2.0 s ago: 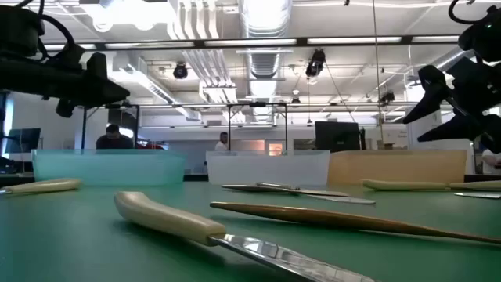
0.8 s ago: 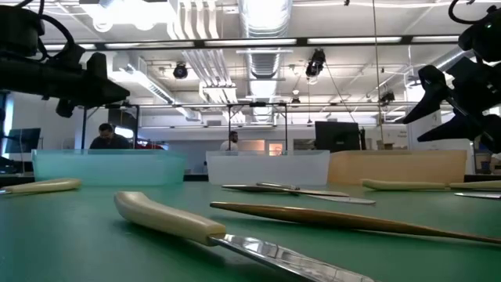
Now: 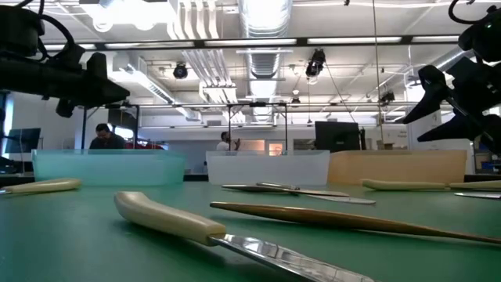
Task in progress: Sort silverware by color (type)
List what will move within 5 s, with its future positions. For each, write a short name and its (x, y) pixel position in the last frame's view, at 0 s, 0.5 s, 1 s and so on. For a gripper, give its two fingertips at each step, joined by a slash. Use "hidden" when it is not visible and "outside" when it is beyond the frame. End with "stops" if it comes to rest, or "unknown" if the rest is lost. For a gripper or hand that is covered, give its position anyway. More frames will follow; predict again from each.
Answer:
robot's right gripper: (427, 149)/(410, 135) (430, 155)/(412, 142) (430, 161)/(411, 146) (399, 125)/(388, 118) (377, 69)/(374, 81) (376, 86)/(374, 77) (374, 78)/(375, 85) (376, 82)/(377, 98) (400, 103)/(408, 117) (439, 113)/(452, 128) (475, 122)/(495, 133)

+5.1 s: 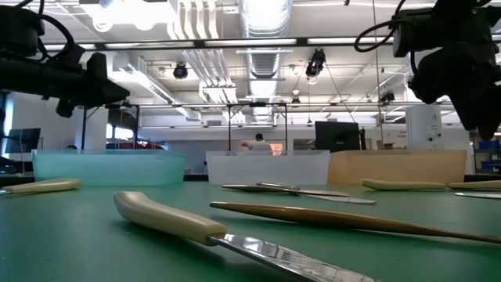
cream-handled knife: (487, 186) (487, 186) (487, 186) (487, 186) (487, 186) (452, 153) (409, 113) hidden hidden hidden hidden
robot's right gripper: (479, 127)/(498, 136) (483, 159)/(493, 161) (473, 181)/(480, 179) (473, 200)/(478, 195) (470, 195)/(471, 194) (438, 136)/(438, 136) (376, 94)/(377, 94) (391, 132)/(392, 131) (390, 133)/(391, 132) (389, 115)/(391, 122) (392, 133)/(388, 139)

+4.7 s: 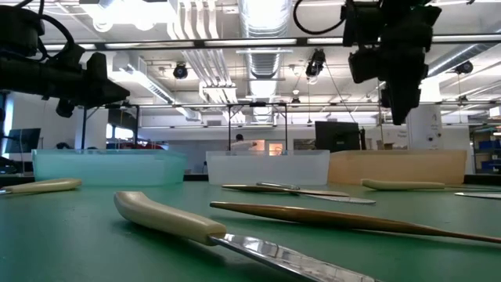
cream-handled knife: (426, 186) (426, 186) (426, 186) (426, 186) (426, 186) (420, 185) (409, 125) hidden hidden hidden hidden
robot's right gripper: (399, 115)/(399, 122) (393, 145)/(389, 151) (386, 165)/(381, 168) (381, 172)/(375, 175) (377, 192)/(370, 192) (379, 193)/(376, 193) (363, 116)/(362, 118) (351, 113)/(351, 112) (360, 149)/(360, 146) (323, 105)/(331, 116) (287, 117)/(302, 126)

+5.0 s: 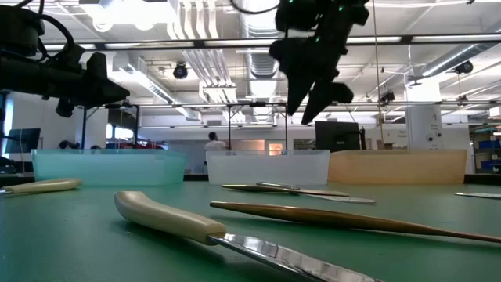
silver knife: (315, 194) (315, 194) (316, 194) (317, 193) (327, 182) (296, 121) (279, 112) hidden hidden hidden hidden
robot's right gripper: (287, 117)/(302, 126) (264, 160)/(281, 166) (248, 175)/(262, 178) (262, 184)/(275, 185) (269, 197)/(271, 197) (234, 87)/(236, 88) (237, 88)/(238, 88) (247, 135)/(248, 135) (245, 105)/(253, 110) (243, 105)/(257, 110) (250, 134)/(267, 140)

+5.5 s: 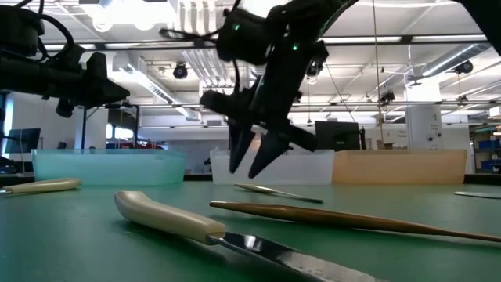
slim gold knife: (276, 193) (280, 192) (263, 188) (225, 161) (189, 124) (160, 110) (161, 110) (164, 104) (184, 78) (188, 55) (164, 44)
robot's left gripper: (126, 98)/(129, 95) (126, 98)/(129, 95) (126, 98)/(129, 95) (126, 98)/(129, 95) (130, 71)/(131, 66) (128, 64)/(129, 58) (133, 61)/(132, 54) (133, 54)/(132, 46) (127, 28)/(122, 17) (143, 58)/(136, 34) (153, 61)/(148, 42)
robot's right gripper: (233, 170)/(249, 175) (235, 200)/(249, 200) (228, 202)/(229, 202) (179, 130)/(180, 130) (158, 101)/(159, 102) (147, 86)/(148, 86) (146, 85)/(147, 86) (146, 79)/(146, 80) (171, 47)/(172, 48) (175, 16)/(175, 17) (159, 21)/(159, 21)

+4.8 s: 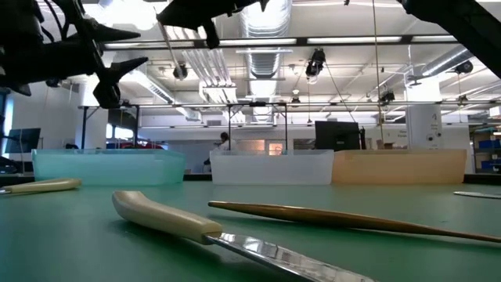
slim gold knife: (170, 44) (156, 45) (158, 49) (134, 51) (117, 92) (111, 127) hidden hidden hidden hidden hidden
robot's left gripper: (149, 60)/(143, 40) (164, 47)/(160, 28) (175, 53)/(175, 51) (154, 49)/(154, 49) (126, 118)/(126, 118) (129, 140)/(129, 140) (124, 132)/(124, 130) (161, 52)/(161, 42) (169, 36)/(168, 25) (170, 34)/(170, 23) (173, 33)/(173, 22)
robot's right gripper: (164, 20)/(164, 21) (156, 21)/(157, 22) (159, 22)/(159, 23) (173, 33)/(173, 33) (212, 82)/(212, 82) (270, 96)/(271, 97) (293, 96)/(293, 97) (401, 89)/(401, 90) (412, 109)/(412, 111) (417, 109)/(417, 111) (393, 130)/(393, 132)

